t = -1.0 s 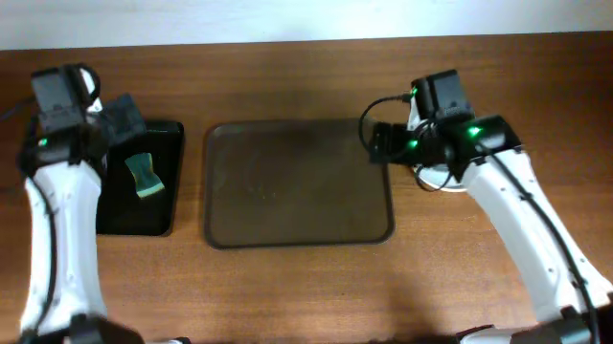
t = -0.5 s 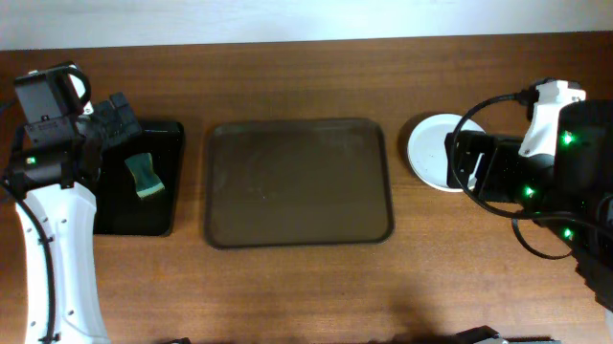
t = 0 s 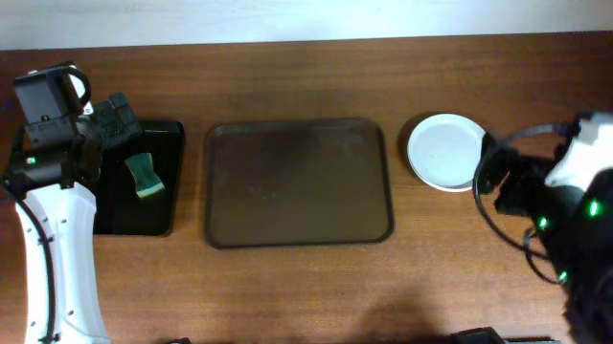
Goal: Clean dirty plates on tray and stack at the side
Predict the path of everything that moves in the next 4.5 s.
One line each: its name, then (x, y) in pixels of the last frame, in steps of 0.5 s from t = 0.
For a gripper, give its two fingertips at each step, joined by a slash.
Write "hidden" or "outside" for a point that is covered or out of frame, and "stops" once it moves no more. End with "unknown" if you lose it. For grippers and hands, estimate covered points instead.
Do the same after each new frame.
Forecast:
robot's left gripper: (70, 129)/(123, 109) (70, 130)/(123, 109) (70, 130)/(123, 109) (70, 130)/(123, 109) (65, 137)/(120, 115) (113, 207)/(171, 195) (137, 222)/(191, 217) stops
robot's right gripper: (485, 133)/(553, 142) (458, 195)/(513, 196) (445, 197)/(496, 198) (437, 206)/(486, 207) stops

